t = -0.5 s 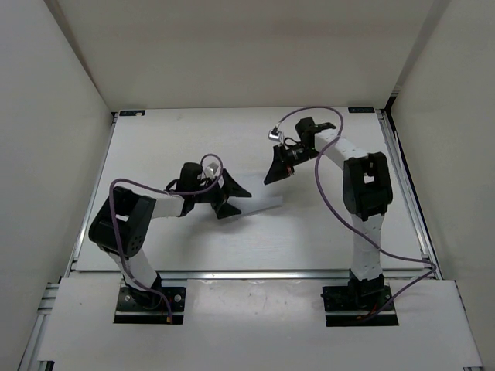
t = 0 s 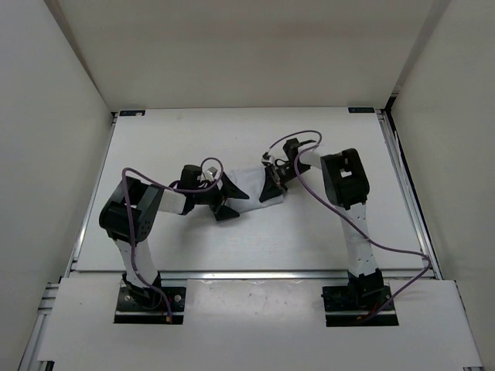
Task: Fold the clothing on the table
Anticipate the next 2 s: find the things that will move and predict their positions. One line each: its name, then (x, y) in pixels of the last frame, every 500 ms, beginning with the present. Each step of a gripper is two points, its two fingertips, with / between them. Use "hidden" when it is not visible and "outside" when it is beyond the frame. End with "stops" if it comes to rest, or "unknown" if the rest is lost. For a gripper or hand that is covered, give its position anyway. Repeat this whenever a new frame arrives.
robot's left gripper: (239, 214)/(249, 198) (245, 175)/(246, 174) (249, 197)/(249, 197) (234, 157)/(248, 147) (169, 201)/(193, 194)
robot's right gripper: (260, 201)/(260, 201) (282, 168)/(282, 168) (302, 166)/(302, 166) (299, 166)/(306, 164) (313, 182)/(331, 178)

